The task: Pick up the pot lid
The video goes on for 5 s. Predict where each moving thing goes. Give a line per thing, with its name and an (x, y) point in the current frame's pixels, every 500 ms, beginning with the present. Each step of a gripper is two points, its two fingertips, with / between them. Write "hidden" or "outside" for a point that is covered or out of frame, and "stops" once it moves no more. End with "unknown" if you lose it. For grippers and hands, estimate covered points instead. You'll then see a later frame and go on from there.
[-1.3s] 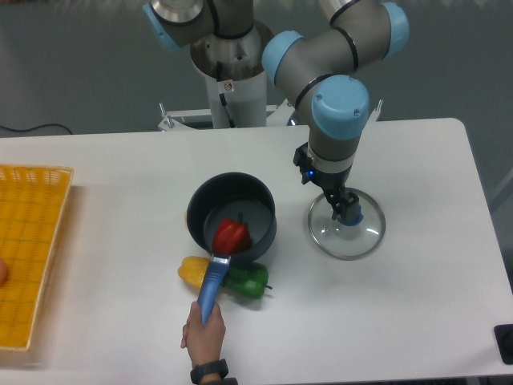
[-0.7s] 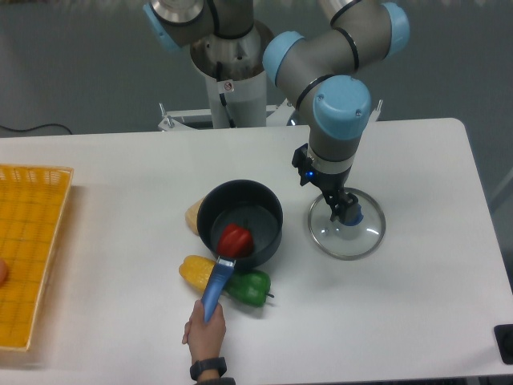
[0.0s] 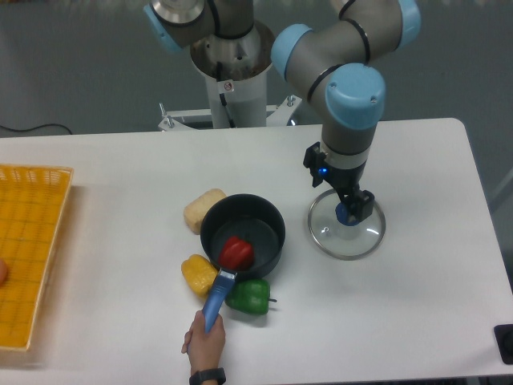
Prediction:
gripper: (350, 218)/(320, 186) (354, 211)/(324, 180) (358, 211)/(331, 179) (368, 218)/(344, 186) (373, 230)/(350, 197) (370, 234)/(349, 201) (365, 233)/(345, 199) (363, 232)/(343, 199) (363, 231)/(343, 199) (360, 231)/(341, 200) (358, 231)/(340, 201)

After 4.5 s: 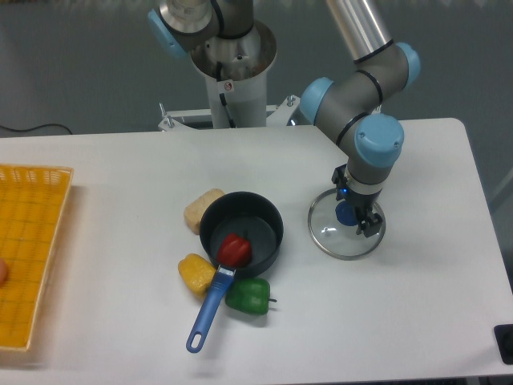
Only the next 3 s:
glass pot lid with blue knob: (346, 223) (346, 223) (347, 223) (348, 223) (352, 223) (355, 217) (358, 208)
gripper: (360, 231)/(341, 200) (358, 231)/(340, 201) (356, 229)/(342, 205) (356, 227)/(343, 207) (359, 226)/(347, 208) (363, 220)/(351, 202) (367, 210)/(355, 190)

